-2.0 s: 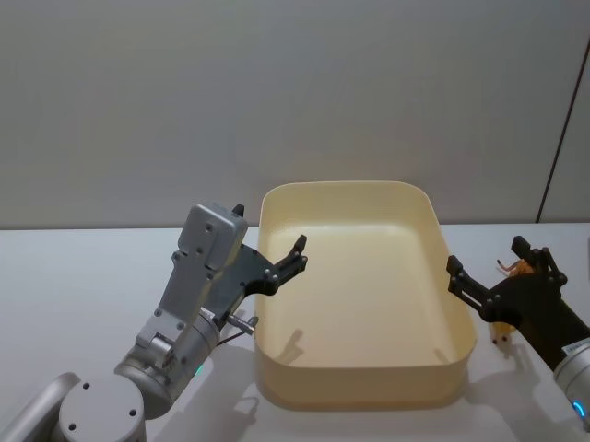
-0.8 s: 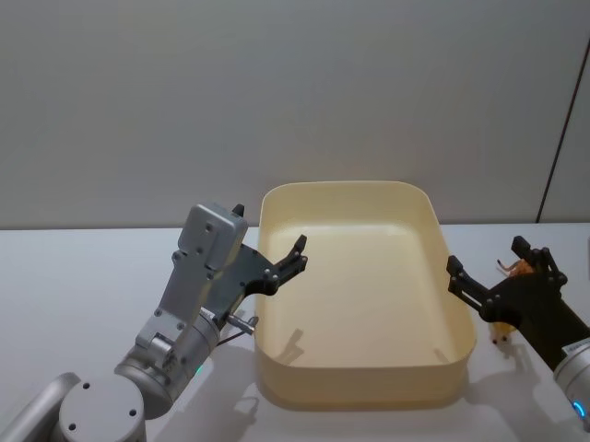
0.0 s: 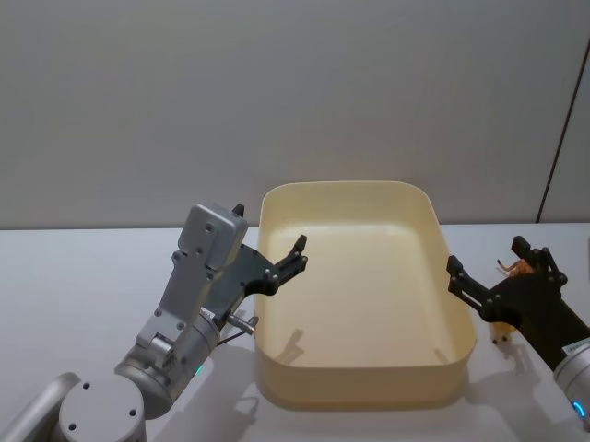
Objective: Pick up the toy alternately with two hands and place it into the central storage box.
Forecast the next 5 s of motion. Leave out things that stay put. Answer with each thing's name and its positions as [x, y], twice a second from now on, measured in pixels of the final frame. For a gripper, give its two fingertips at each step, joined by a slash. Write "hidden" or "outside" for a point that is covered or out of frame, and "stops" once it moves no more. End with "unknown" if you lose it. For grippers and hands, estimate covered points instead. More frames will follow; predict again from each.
orange toy tiger: [534, 285] [534, 285] [534, 285] [534, 285] [534, 285] [534, 285] [534, 285] [532, 283] [531, 278] [537, 247] [518, 197]
robot's right gripper: [452, 258]/[514, 239] [460, 260]/[521, 240] [505, 276]/[568, 257] [565, 307]/outside [582, 320]/outside [558, 307]/outside [525, 301]/[582, 286] [515, 294]/[552, 284] [521, 289]/[540, 284] [531, 259]/[551, 253] [512, 209]/[533, 201]

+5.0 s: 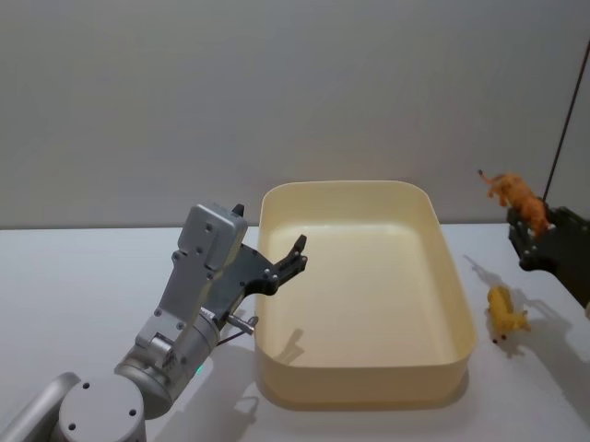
orange toy tiger: [518, 197] [457, 192] [399, 290] stops
robot's right gripper: [512, 209]/[533, 201] [452, 202]/[470, 192] [371, 231]/[399, 209] [375, 230]/[417, 199] [463, 223]/[514, 195] [529, 259]/[585, 232] [541, 307]/outside [530, 327]/[584, 302] [505, 326]/[557, 303] [483, 323]/[532, 300] [482, 316]/[513, 302]

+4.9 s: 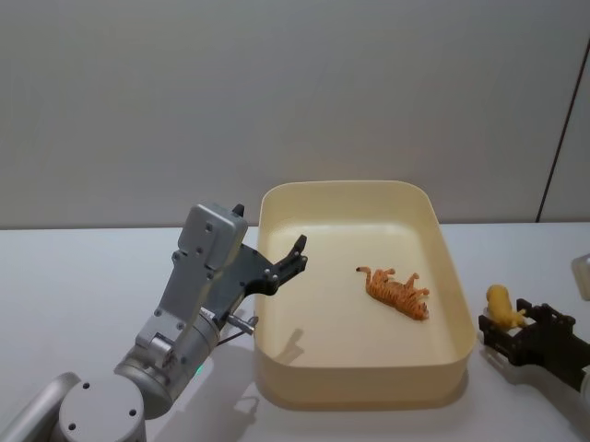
yellow toy lioness: [502, 310] [500, 304] [513, 274] [502, 219] [446, 206] [420, 324] stops
robot's left gripper: [237, 209]/[296, 238] [237, 209]/[296, 238] [237, 209]/[296, 238] [237, 209]/[296, 238] [237, 209]/[296, 238] [237, 210]/[296, 238] [237, 209]/[296, 238] [236, 210]/[295, 239] [194, 232]/[255, 256] [158, 275]/[218, 294] [155, 292]/[212, 311]
robot's right gripper: [481, 318]/[516, 302] [489, 313]/[505, 305] [500, 282]/[517, 275] [494, 226]/[512, 218] [437, 217]/[453, 209] [392, 229]/[425, 209] [419, 207]/[465, 182] [464, 188]/[514, 167] [477, 183]/[528, 163] [481, 182]/[533, 161] [482, 181]/[534, 161]

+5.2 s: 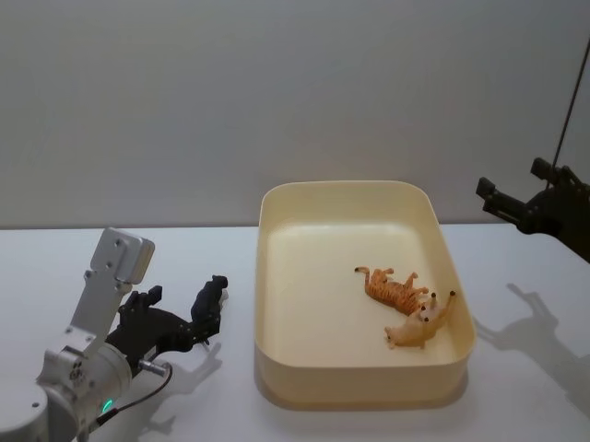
black toy panther: [208, 307] [208, 307] [210, 307] [213, 307] [213, 298] [204, 258] [214, 192] [247, 161] [290, 165] [328, 189] [371, 280]
robot's left gripper: [156, 293]/[211, 310] [167, 292]/[220, 308] [183, 291]/[225, 304] [197, 293]/[216, 299] [200, 292]/[214, 297] [183, 248]/[199, 252] [186, 177]/[202, 182] [227, 145]/[242, 151] [272, 150]/[285, 157] [316, 171]/[327, 180] [357, 198]/[371, 217]

